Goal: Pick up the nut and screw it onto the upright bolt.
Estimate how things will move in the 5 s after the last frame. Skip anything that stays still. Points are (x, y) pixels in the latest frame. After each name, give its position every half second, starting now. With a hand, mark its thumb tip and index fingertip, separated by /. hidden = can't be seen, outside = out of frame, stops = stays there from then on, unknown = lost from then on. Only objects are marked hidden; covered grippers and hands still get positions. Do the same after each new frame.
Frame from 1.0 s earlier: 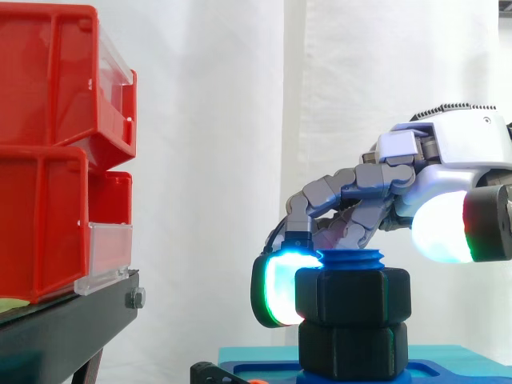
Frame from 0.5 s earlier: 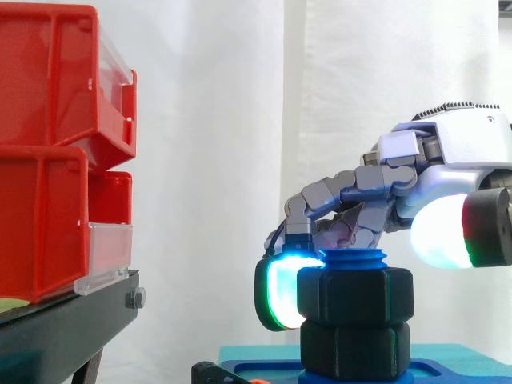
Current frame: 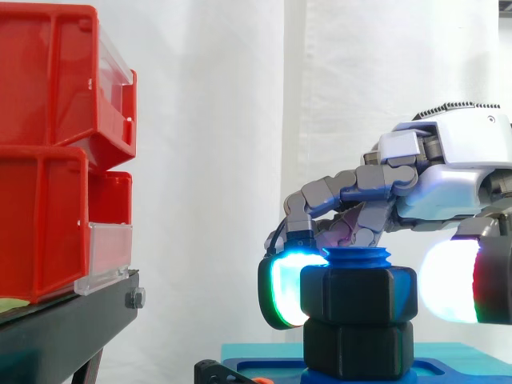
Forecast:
five-fingered robot hand: (426, 282)/(295, 315) (418, 288)/(296, 315) (418, 271)/(277, 310) (417, 269)/(263, 302) (405, 184)/(249, 220) (423, 107)/(287, 160) (460, 60)/(348, 136) (500, 18)/(412, 118) (510, 15)/(434, 125) (510, 18)/(439, 130) (510, 18)/(440, 130)

